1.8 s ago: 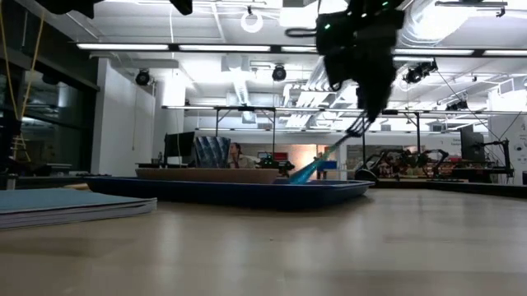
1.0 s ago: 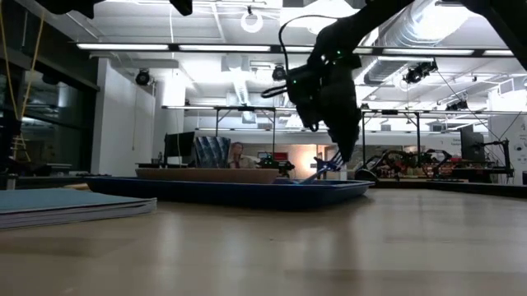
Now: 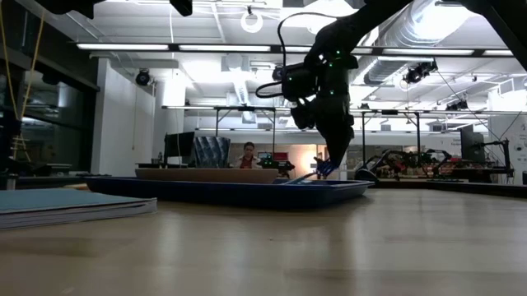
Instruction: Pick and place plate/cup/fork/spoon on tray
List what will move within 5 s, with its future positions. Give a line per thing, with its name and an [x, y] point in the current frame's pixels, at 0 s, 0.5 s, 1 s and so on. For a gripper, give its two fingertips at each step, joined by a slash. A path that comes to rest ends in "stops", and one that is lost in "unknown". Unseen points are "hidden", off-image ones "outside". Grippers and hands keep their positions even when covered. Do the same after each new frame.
robot's left gripper: outside outside outside outside outside outside [149, 96]/[158, 95] [111, 155]/[123, 158] [108, 178]/[120, 182] [108, 178]/[119, 180] [113, 182]/[114, 182]
robot's right gripper: [335, 165]/[336, 166] [330, 173]/[332, 174] [323, 180]/[325, 181] [330, 173]/[333, 175] [335, 157]/[336, 160] [311, 129]/[311, 134] [300, 87]/[302, 92] stops

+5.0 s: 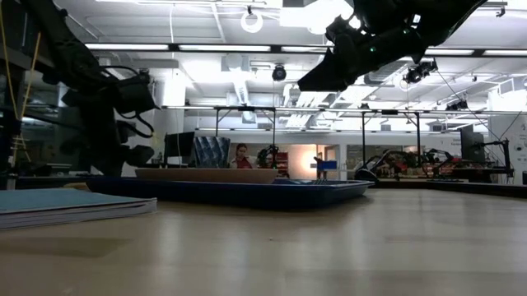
spoon with wooden handle: [100, 185] [95, 179] [117, 149] [156, 71] [212, 44] [236, 38] [237, 39] [238, 40] [253, 51] [302, 97] [321, 149]
robot's left gripper: [113, 182]/[114, 182] [117, 174]/[117, 174] [133, 141]/[133, 141] [168, 61]/[168, 61] [219, 28]/[219, 28] [244, 20]/[244, 20] [250, 19]/[250, 19] [245, 18]/[245, 18] [234, 42]/[235, 40] [209, 33]/[211, 27] [209, 25]/[210, 19]
robot's right gripper: [298, 84]/[300, 89] [298, 84]/[300, 89] [298, 84]/[300, 89] [296, 71]/[295, 78] outside/[283, 6] [272, 2]/[273, 14] [246, 4]/[247, 17] [246, 8]/[246, 13] [258, 21]/[258, 21] [308, 85]/[308, 85] [328, 136]/[328, 136]

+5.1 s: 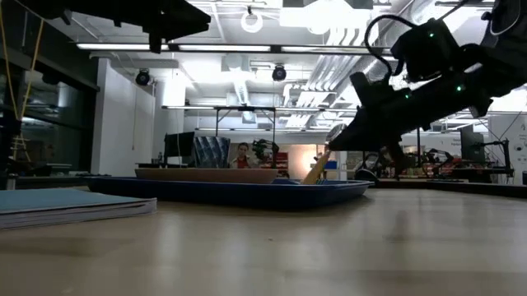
spoon with wooden handle: [324, 160] [328, 170] [335, 180] stops
robot's left gripper: [209, 26]/[210, 20] [208, 28]/[210, 22] [208, 28]/[210, 22] [208, 28]/[210, 22] [208, 29]/[210, 23] [208, 29]/[210, 23] [208, 28]/[210, 22] [209, 30]/[210, 24] [209, 29]/[210, 23] [206, 33]/[208, 27] [189, 39]/[189, 36]
robot's right gripper: [329, 146]/[330, 146] [336, 167]/[336, 167] [341, 176]/[348, 183] [342, 175]/[350, 182] [337, 175]/[346, 181] [339, 177]/[348, 181] [326, 158]/[331, 160] [316, 177]/[316, 177] [325, 182]/[325, 182] [319, 162]/[319, 162] [333, 111]/[333, 111]

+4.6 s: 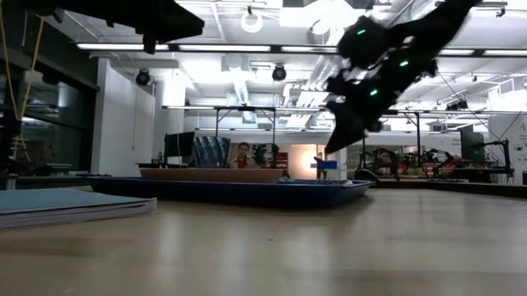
robot's left gripper: [203, 30]/[204, 25] [181, 43]/[180, 42] [149, 66]/[149, 66] [147, 74]/[147, 74] [147, 76]/[147, 75] [147, 76]/[147, 76] [147, 75]/[147, 75] [147, 75]/[147, 75] [144, 65]/[144, 65] [141, 71]/[141, 70] [141, 71]/[141, 71]
robot's right gripper: [324, 154]/[324, 154] [333, 106]/[333, 106] [334, 98]/[334, 98] [364, 92]/[364, 92] [392, 77]/[392, 77] [405, 55]/[405, 55] [414, 71]/[414, 71] stops

